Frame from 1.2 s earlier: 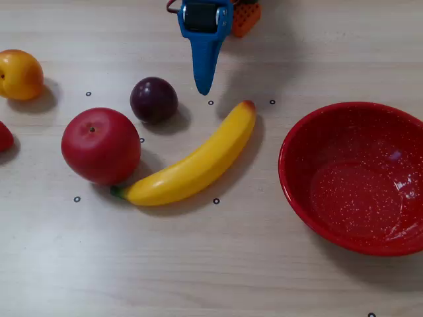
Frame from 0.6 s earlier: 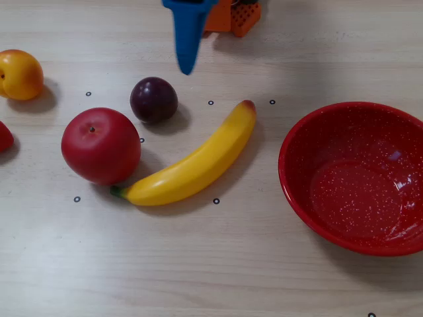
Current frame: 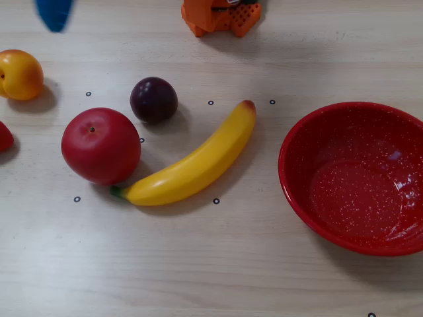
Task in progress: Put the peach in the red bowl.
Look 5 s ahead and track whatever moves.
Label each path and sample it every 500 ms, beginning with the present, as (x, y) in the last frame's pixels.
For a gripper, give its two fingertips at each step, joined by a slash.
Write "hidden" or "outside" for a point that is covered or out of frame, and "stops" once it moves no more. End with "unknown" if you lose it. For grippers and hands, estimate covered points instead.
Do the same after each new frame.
yellow-orange peach: (18, 75) (18, 75) (18, 76) (17, 78) (17, 78) (15, 78) (13, 68) (11, 50) (46, 24) (158, 79) (270, 134)
blue gripper: (55, 31)/(59, 30) (0, 12)/(5, 13) (0, 44)/(7, 26) (1, 80)/(13, 48) (7, 98)/(19, 58) (13, 107)/(19, 61) (11, 101)/(18, 52) (7, 85)/(17, 34) (51, 61)/(61, 20) (178, 105)/(160, 62) (305, 149)/(260, 104)

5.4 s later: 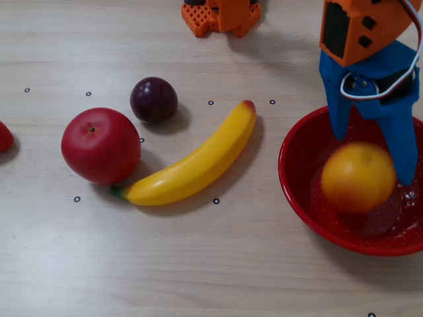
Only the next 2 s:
yellow-orange peach: (359, 178) (346, 156) (344, 166) (329, 178) (331, 166)
blue gripper: (406, 184)/(340, 138) (361, 89)/(346, 83) (205, 22)/(206, 20) (207, 71)/(208, 67) (214, 95)/(214, 89)

